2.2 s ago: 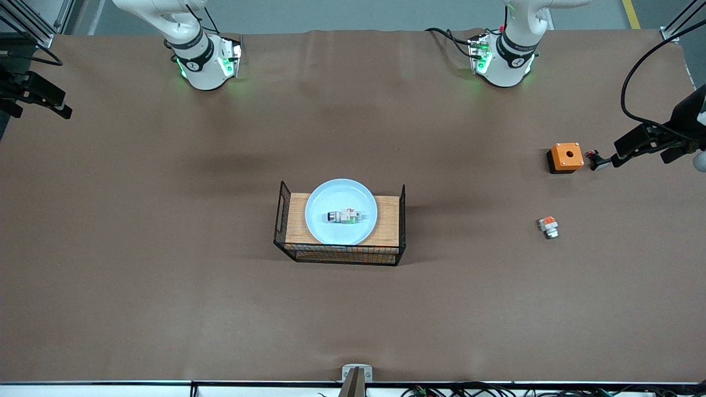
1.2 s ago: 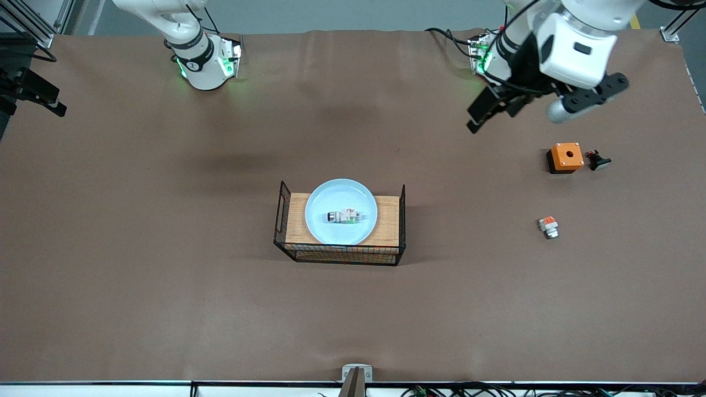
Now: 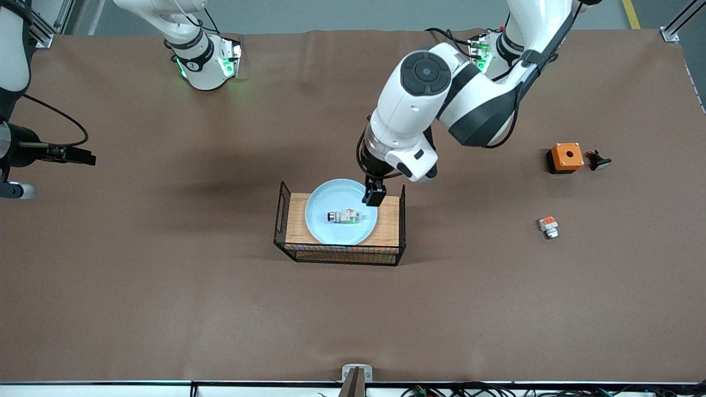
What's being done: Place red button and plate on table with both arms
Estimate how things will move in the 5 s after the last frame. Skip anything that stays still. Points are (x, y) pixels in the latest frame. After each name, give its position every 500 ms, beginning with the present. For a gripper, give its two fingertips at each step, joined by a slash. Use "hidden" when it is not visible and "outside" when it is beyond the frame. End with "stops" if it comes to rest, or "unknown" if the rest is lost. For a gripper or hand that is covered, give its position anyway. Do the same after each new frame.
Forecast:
small silver push button switch: (343, 216) (343, 216) (343, 216) (343, 216) (343, 216) (343, 218) (352, 202) (374, 177) (453, 154) (502, 159) (507, 183)
robot's left gripper: (366, 201)/(363, 166) (358, 214)/(354, 181) (351, 226)/(348, 194) (349, 231)/(348, 200) (349, 229)/(347, 206) (348, 224)/(347, 213) (347, 219)/(348, 207) (375, 186)/(379, 173) (453, 159)/(462, 148) (505, 161)/(517, 156) (503, 193)/(514, 191)
robot's right gripper: (53, 157)/(92, 161) (43, 161)/(86, 165) (51, 157)/(93, 166) (61, 155)/(100, 169) (63, 155)/(101, 170) (93, 153)/(126, 175) (143, 144)/(170, 171) (207, 129)/(228, 161) (279, 123)/(293, 155) (322, 143)/(330, 172) (331, 161)/(335, 190)

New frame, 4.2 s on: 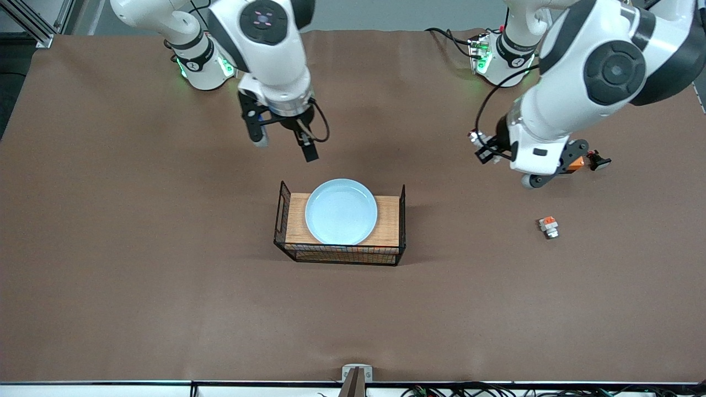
small silver push button switch: (483, 146) (514, 167) (501, 193) (497, 210) (495, 217) (493, 223) stops
light blue plate: (341, 212) (341, 212) (341, 212) (341, 212) (341, 212) (341, 211) (344, 206) (346, 202) (345, 196) (293, 177) (230, 189)
robot's left gripper: (482, 155)/(493, 147) (511, 175)/(523, 171) (497, 197)/(509, 197) (495, 214)/(505, 214) (493, 224)/(504, 224) (488, 227)/(499, 227) (486, 233)/(516, 234) (527, 238)/(561, 237) (580, 225)/(617, 222) (600, 203)/(641, 200) (609, 195)/(651, 191)
robot's right gripper: (301, 127)/(312, 158) (326, 151)/(332, 181) (333, 164)/(337, 193) (339, 166)/(343, 195) (340, 168)/(344, 196) (340, 172)/(344, 194) (341, 182)/(342, 188) (345, 185)/(345, 186) (339, 159)/(339, 160) (285, 139)/(286, 140) (146, 184)/(147, 185)

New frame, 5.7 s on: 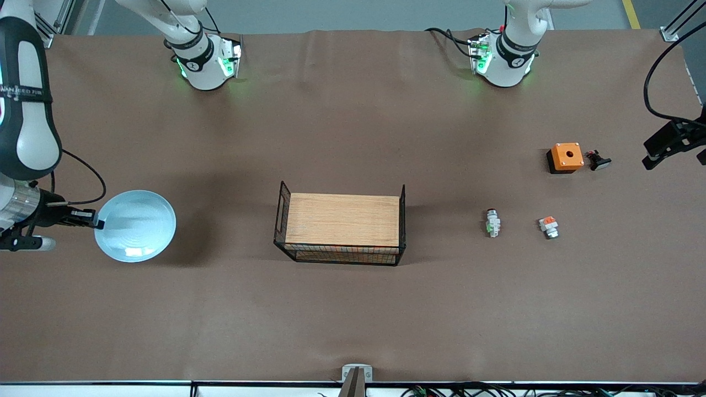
light blue plate: (135, 225) (147, 230) (159, 235) stops
robot's left gripper: (648, 166)/(699, 161) (652, 160)/(705, 156) (632, 158)/(684, 156) (631, 157)/(683, 154) (630, 157)/(682, 154) (629, 156)/(680, 154) stops
robot's right gripper: (100, 226)/(102, 226) (118, 234)/(119, 234) (129, 238)/(134, 237) (114, 248)/(137, 243) (113, 219)/(146, 219) (76, 174)/(117, 176) (53, 162)/(95, 165) (36, 156)/(80, 160) (25, 137)/(70, 142) (29, 131)/(74, 135) (30, 117)/(75, 120)

